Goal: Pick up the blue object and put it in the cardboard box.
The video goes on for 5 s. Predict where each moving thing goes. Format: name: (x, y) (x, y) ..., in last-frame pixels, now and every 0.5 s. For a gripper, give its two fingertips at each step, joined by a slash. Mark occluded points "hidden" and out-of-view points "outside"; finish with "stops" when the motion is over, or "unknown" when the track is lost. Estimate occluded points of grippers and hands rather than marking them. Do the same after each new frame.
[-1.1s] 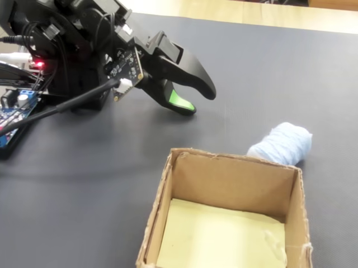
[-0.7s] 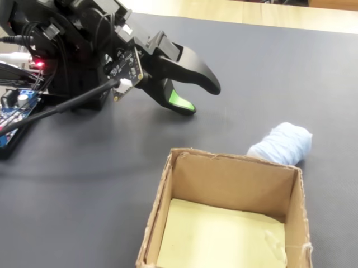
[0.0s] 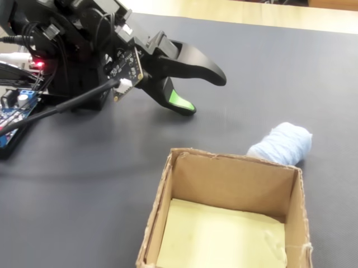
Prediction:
light blue yarn spool: (280, 147) (280, 147) (280, 147) (280, 147) (281, 148) (284, 151) (292, 145) (314, 100) (281, 167) (247, 233) (234, 260)
black robot gripper: (194, 111)/(224, 83) (206, 100)/(234, 75) (219, 90)/(244, 66) (239, 90)/(270, 71) (254, 129)/(290, 125) (271, 148)/(308, 152) (281, 143)/(310, 144) (298, 100)/(333, 90) (270, 118)/(298, 104) (243, 136)/(263, 118) (229, 120)/(248, 92)

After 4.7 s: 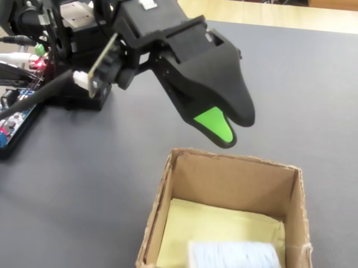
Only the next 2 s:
black robot gripper: (232, 143)/(249, 123) (227, 104)/(248, 70) (210, 103)/(236, 71) (194, 109)/(224, 82) (194, 109)/(224, 82)

